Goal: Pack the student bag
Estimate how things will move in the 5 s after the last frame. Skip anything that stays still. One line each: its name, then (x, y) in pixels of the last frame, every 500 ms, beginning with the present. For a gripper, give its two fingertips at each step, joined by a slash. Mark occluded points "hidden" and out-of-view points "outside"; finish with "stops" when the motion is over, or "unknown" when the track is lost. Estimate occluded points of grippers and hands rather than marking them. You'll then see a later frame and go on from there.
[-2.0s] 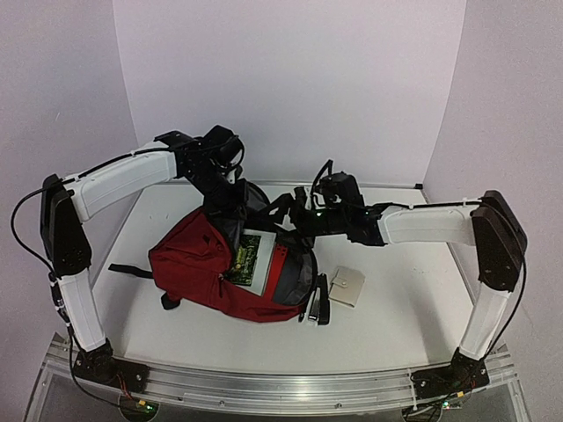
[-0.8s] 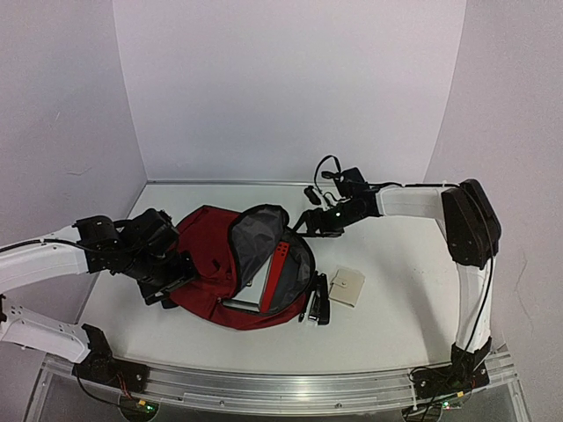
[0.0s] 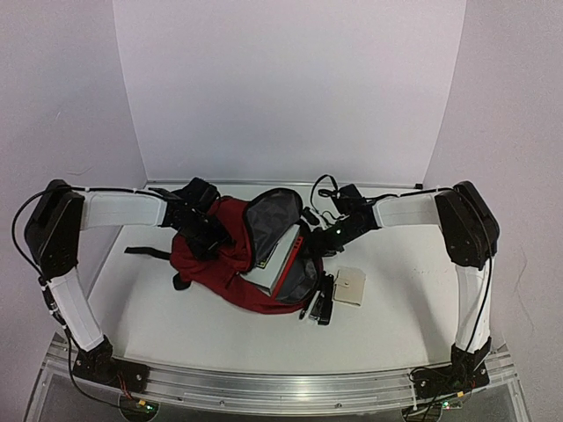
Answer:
red backpack: (248, 251) (252, 239) (252, 239) (252, 239) (247, 244) stops
green and black book: (253, 246) (252, 235) (252, 235) hidden hidden hidden hidden hidden hidden hidden hidden
white book: (261, 251) (257, 242) (257, 242) (257, 242) (251, 244) hidden hidden hidden hidden hidden hidden
red-edged tablet: (268, 258) (262, 251) (262, 251) (262, 251) (256, 252) hidden hidden hidden hidden hidden hidden
robot's left gripper: (217, 255)/(230, 244) (202, 202)/(219, 188) (245, 198)/(264, 188) (267, 248)/(272, 248) (236, 269)/(238, 270) (237, 256)/(253, 267) (225, 235)/(250, 246) (221, 236)/(247, 246) (221, 228)/(248, 238) (241, 192)/(268, 199) (243, 210)/(266, 218)
robot's right gripper: (299, 256)/(304, 256) (289, 256)/(295, 257) (330, 203)/(343, 211) (339, 197)/(352, 205) (334, 207)/(343, 209) (308, 218)/(317, 217) (297, 227)/(305, 230) (292, 228)/(298, 230) (294, 234)/(294, 235) (304, 227)/(304, 227) (310, 240)/(310, 240)

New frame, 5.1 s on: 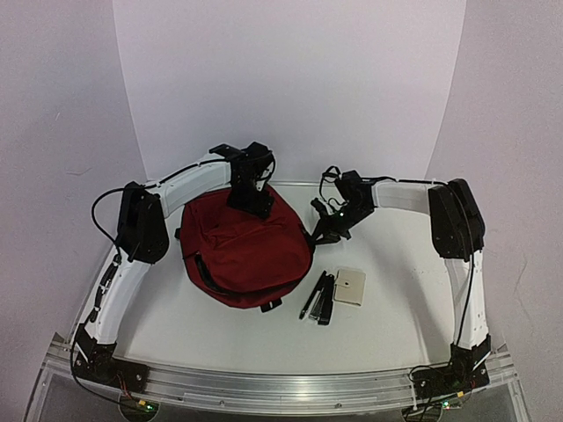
red backpack: (245, 245) (245, 245) (245, 245) (246, 248) (246, 252) (243, 254) (240, 257) (235, 259) (229, 260) stops
robot's left gripper: (242, 210)/(265, 218) (233, 211)/(257, 213) (188, 202)/(214, 198) (195, 215)/(201, 215) (166, 245)/(177, 242) (233, 182)/(252, 179) (258, 214)/(272, 216) (246, 226)/(248, 227) (238, 223)/(246, 224) (277, 203)/(288, 213) (287, 217)/(293, 231)
robot's right gripper: (311, 244)/(311, 244) (318, 257)/(318, 257) (314, 244)/(314, 244) (310, 240)/(310, 240) (299, 225)/(299, 225) (290, 227)/(290, 227) (290, 227)/(290, 227) (303, 232)/(303, 232) (316, 241)/(316, 241) (309, 232)/(309, 232) (308, 232)/(308, 232)

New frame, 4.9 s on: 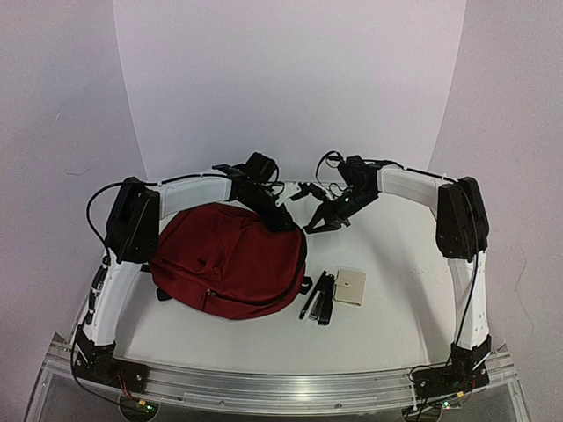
red backpack: (229, 261) (228, 262) (225, 252) (219, 245) (210, 247) (206, 248) (206, 248) (208, 247) (208, 247) (234, 229) (240, 225)
robot's left gripper: (286, 216)/(293, 230) (291, 225)/(291, 226) (276, 214)/(276, 214) (248, 197)/(248, 197) (223, 193)/(223, 193) (212, 194)/(224, 195) (191, 213)/(220, 207) (156, 275)/(186, 261) (163, 286)/(190, 271) (181, 249)/(205, 239) (223, 217)/(247, 215)
robot's right gripper: (308, 232)/(308, 232) (308, 233)/(308, 233) (315, 249)/(315, 249) (303, 247)/(303, 247) (283, 250)/(283, 250) (272, 252)/(272, 252) (280, 251)/(291, 251) (270, 221)/(284, 226) (275, 235)/(276, 235) (292, 239)/(292, 239) (294, 235)/(294, 235)

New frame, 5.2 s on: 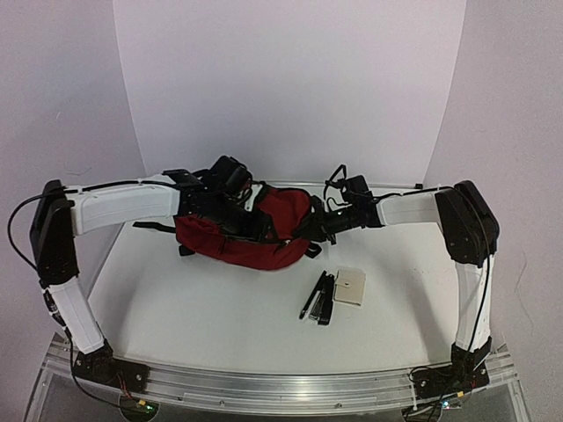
red backpack: (243, 224) (243, 224) (243, 224) (243, 224) (243, 224) (243, 224) (243, 224) (243, 224) (245, 225) (252, 229) (253, 232)
robot's left gripper: (256, 237)/(275, 239) (274, 245)/(288, 246) (282, 248)/(294, 250) (277, 251)/(284, 252) (266, 252)/(266, 252) (263, 251)/(278, 254) (285, 252)/(299, 255) (286, 252)/(287, 252) (246, 255)/(247, 255) (222, 250)/(222, 250) (191, 254)/(213, 245)
robot's right gripper: (294, 234)/(294, 234) (295, 235)/(295, 235) (295, 235)/(295, 235) (295, 234)/(295, 235) (295, 234)/(295, 235) (295, 234)/(295, 235) (295, 234)/(295, 234) (295, 234)/(295, 234) (300, 236)/(300, 236) (302, 246)/(303, 246) (315, 199)/(330, 200)

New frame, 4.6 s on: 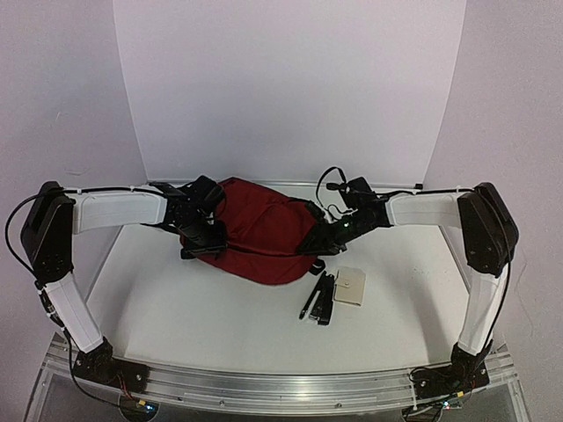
red backpack: (252, 231) (254, 232) (256, 233) (269, 225) (277, 226) (279, 227) (280, 240) (277, 248) (273, 252) stops
robot's left gripper: (215, 251)/(221, 250) (192, 257)/(213, 247) (220, 266)/(238, 255) (250, 252)/(250, 252) (267, 243)/(284, 241) (204, 213)/(223, 207) (230, 253)/(230, 253) (237, 268)/(253, 266) (268, 244)/(284, 246) (286, 248)/(298, 252) (291, 252)/(291, 252)
robot's right gripper: (299, 250)/(305, 253) (312, 189)/(327, 189) (305, 219)/(312, 221) (318, 221)/(318, 221) (326, 192)/(343, 189) (338, 211)/(356, 211) (334, 224)/(338, 225) (313, 201)/(326, 203) (332, 221)/(346, 227) (330, 246)/(343, 255) (332, 254)/(332, 254)

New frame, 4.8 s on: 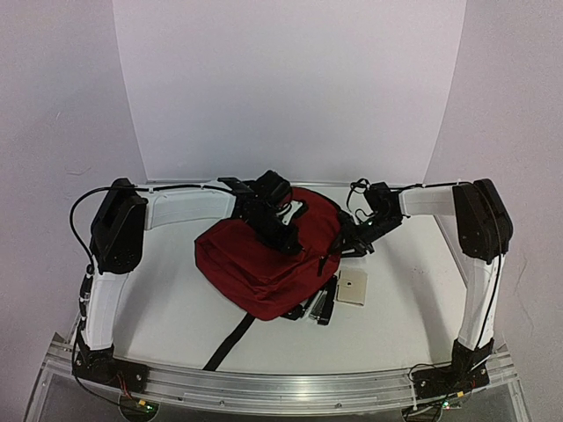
robot's left gripper: (293, 251)/(297, 252) (268, 239)/(268, 239) (229, 216)/(229, 216) (188, 199)/(220, 195) (164, 213)/(197, 207) (207, 239)/(240, 241) (228, 264)/(264, 265) (200, 276)/(235, 265) (207, 258)/(240, 247) (204, 249)/(233, 238) (217, 232)/(245, 222)
robot's right gripper: (329, 252)/(334, 256) (334, 256)/(334, 256) (336, 255)/(336, 255) (341, 223)/(361, 216) (356, 195)/(379, 187) (378, 256)/(397, 242) (359, 302)/(357, 270) (344, 315)/(332, 284) (336, 321)/(324, 298) (320, 326)/(313, 310) (291, 282)/(293, 259)

